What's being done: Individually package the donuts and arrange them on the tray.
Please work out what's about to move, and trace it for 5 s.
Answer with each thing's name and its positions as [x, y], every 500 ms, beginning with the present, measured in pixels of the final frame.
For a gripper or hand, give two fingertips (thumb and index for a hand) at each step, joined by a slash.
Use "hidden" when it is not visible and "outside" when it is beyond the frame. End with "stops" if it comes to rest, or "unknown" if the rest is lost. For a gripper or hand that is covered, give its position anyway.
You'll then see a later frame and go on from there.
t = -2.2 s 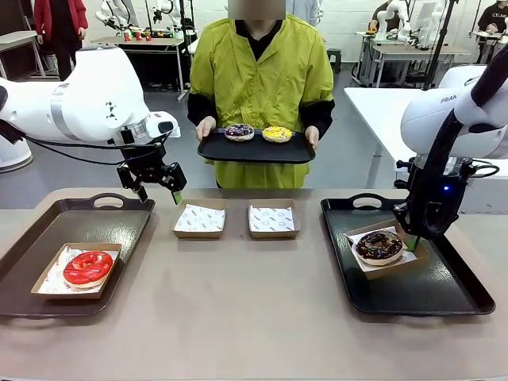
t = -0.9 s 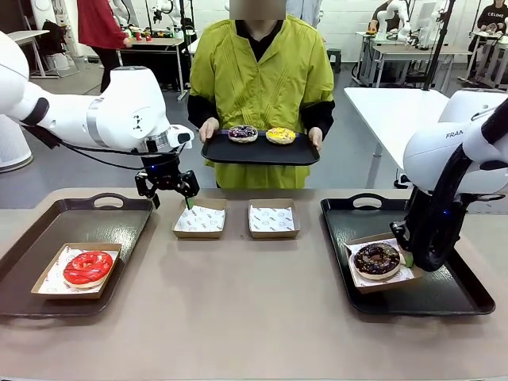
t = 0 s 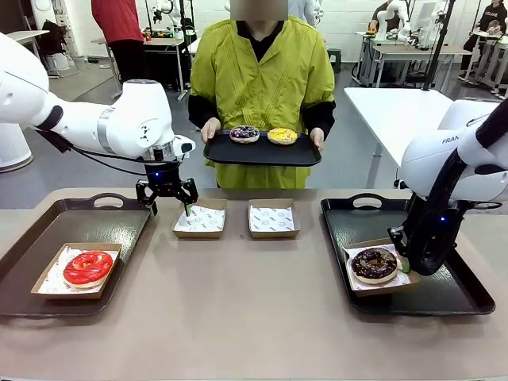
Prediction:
paper-lined cardboard box: [200, 219] [200, 219] [200, 219] [202, 201] [204, 182] [206, 164] [210, 159] [214, 155] stops
dark donut with white drizzle: [245, 134] [245, 133] [244, 133] [243, 132] [242, 132] [240, 132] [241, 134] [242, 135] [238, 122] [225, 140] [220, 152]
hand on the left: [210, 137]/[205, 143] [211, 136]/[205, 142] [210, 136]/[205, 141] [209, 135]/[204, 141] [208, 135]/[203, 140] [207, 134]/[202, 140] [226, 135]/[225, 140] [244, 135]/[249, 141] [243, 122]/[251, 125] [241, 140]/[236, 146] outside
robot's left gripper: [188, 214]/[157, 214] [186, 218]/[162, 218] [179, 219]/[171, 219] [176, 220]/[176, 220] [181, 208]/[181, 208] [181, 159]/[181, 159] [187, 146]/[187, 146] stops
robot's right gripper: [408, 270]/[408, 270] [415, 273]/[402, 271] [425, 272]/[391, 266] [429, 271]/[387, 263] [432, 258]/[396, 245] [488, 238]/[474, 210] [505, 233]/[505, 198] outside stops

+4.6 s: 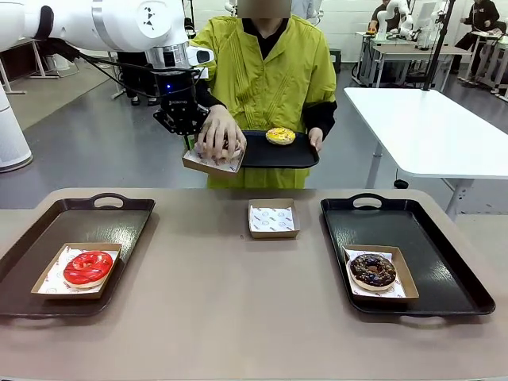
paper-lined cardboard box: [214, 156] [214, 156] [214, 156] [203, 152] [152, 166] [108, 179] [104, 185] [103, 186] [99, 192] [91, 202] [85, 211]
dark donut with white drizzle: [221, 148] [220, 153] [219, 157] [208, 155] [158, 167] [116, 179] [112, 186] [111, 188] [106, 194] [98, 204] [91, 213]
yellow frosted donut: [280, 136] [276, 137] [272, 139] [266, 140] [266, 140] [268, 139] [272, 136] stops
small black serving tray: [260, 149] [256, 150] [252, 151] [245, 151] [245, 150] [246, 149] [250, 147] stops
hand on the left: [241, 148]/[231, 156] outside outside outside outside [196, 145]/[188, 149] [201, 142]/[193, 147] stops
hand on the right: [313, 145]/[317, 151] [309, 146]/[314, 152] [305, 147]/[310, 153] [298, 146]/[303, 152] [298, 146]/[304, 152] [300, 146]/[305, 152] [304, 144]/[309, 150] [305, 143]/[311, 149] [306, 143]/[311, 149] outside outside
robot's left gripper: [190, 147]/[190, 147] [190, 147]/[190, 147] [190, 147]/[190, 147] [182, 145]/[181, 145] [120, 144]/[120, 144] [82, 170]/[81, 170] [78, 178]/[78, 178] [79, 178]/[78, 178] [71, 184]/[71, 184] [59, 197]/[59, 197] [60, 206]/[59, 206]
robot's right gripper: outside outside outside [504, 231]/[502, 198] [444, 175]/[424, 145] [383, 174]/[354, 155] [368, 183]/[339, 168] [368, 183]/[339, 168] [351, 184]/[318, 176] [323, 197]/[290, 196] [312, 210]/[280, 210]

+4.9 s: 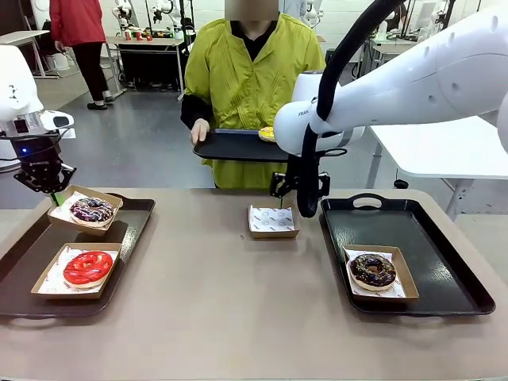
paper-lined cardboard box: [85, 210] [86, 215] [86, 220] stops
paper-lined cardboard box: [273, 219] [273, 219] [273, 219] [273, 219] [273, 219] [273, 207] [281, 161] [286, 145] stops
yellow frosted donut: [273, 134] [273, 134] [273, 133] [273, 133] [274, 132] [275, 132] [276, 132] hidden [271, 112] [274, 117] [280, 131]
hand on the left: [202, 140]/[194, 144] [202, 139]/[195, 144] [202, 139]/[195, 144] [203, 138]/[196, 144] [203, 135]/[195, 144] [210, 123]/[203, 137] [258, 124]/[266, 117] [278, 131]/[289, 128] [277, 123]/[287, 119] [280, 121]/[290, 118] [287, 132]/[296, 133]
robot's left gripper: [59, 205]/[59, 205] [60, 210]/[60, 210] [73, 209]/[50, 211] [78, 205]/[45, 208] [80, 202]/[47, 206] [81, 196]/[49, 206] [24, 173]/[6, 202] outside outside stops
robot's right gripper: [313, 208]/[281, 208] [310, 213]/[279, 213] [300, 217]/[289, 217] [296, 218]/[295, 218] [296, 218]/[295, 218] [293, 209]/[293, 209] [309, 156]/[308, 156] [312, 140]/[312, 140] stops

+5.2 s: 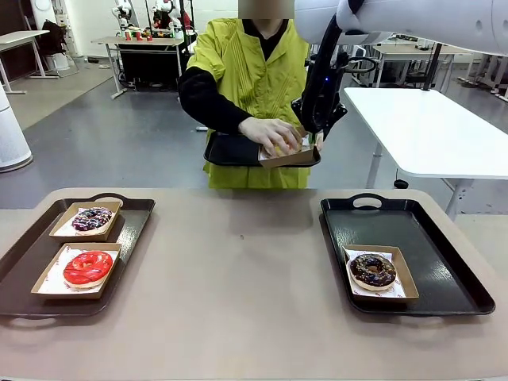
paper-lined cardboard box: [287, 148] [287, 148] [291, 147] [341, 142] [392, 160] [394, 182] [386, 200] [385, 201] [384, 205] [383, 212] [381, 218]
yellow frosted donut: [283, 145] [283, 147] [286, 146] [332, 140] [382, 160] [385, 182] [378, 200] [377, 202] [376, 205] [375, 211] [373, 216]
small black serving tray: [262, 149] [256, 148] [244, 150] [234, 153] [235, 153] [270, 144] [309, 134] [336, 123] [363, 125] [391, 135] [419, 146]
hand on the left: [293, 144]/[300, 148] [249, 118]/[261, 112] [200, 138]/[196, 141] [183, 145]/[176, 150] [182, 146]/[175, 151] [223, 144]/[220, 151] [274, 140]/[275, 149] [325, 133]/[326, 140] [365, 136]/[366, 142] [397, 146]/[397, 153] [429, 156]/[429, 163]
hand on the right: [317, 144]/[320, 151] [313, 144]/[316, 150] outside [289, 149]/[294, 156] [290, 147]/[296, 153] [309, 133]/[318, 137] [329, 118]/[341, 120] [335, 107]/[348, 108] [349, 108]/[363, 108] [369, 117]/[383, 116] [389, 126]/[402, 125]
robot's right gripper: [313, 143]/[312, 143] [313, 143]/[312, 143] [314, 142]/[313, 142] [364, 131]/[364, 131] [427, 154]/[427, 154] [418, 189]/[418, 189] [412, 197]/[411, 197] [412, 197]/[411, 197] [408, 207]/[407, 207] [418, 214]/[391, 210] [417, 209]/[393, 206]

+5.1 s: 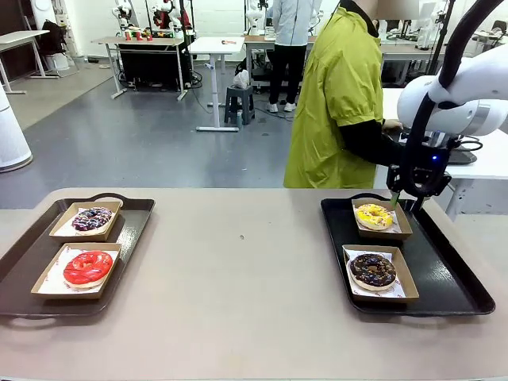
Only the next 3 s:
robot's right gripper: [420, 207]/[392, 203] [424, 183]/[401, 168] [474, 192]/[467, 163] [494, 224]/[494, 195] [491, 218]/[495, 189] [494, 222]/[496, 193] [494, 222]/[496, 193]

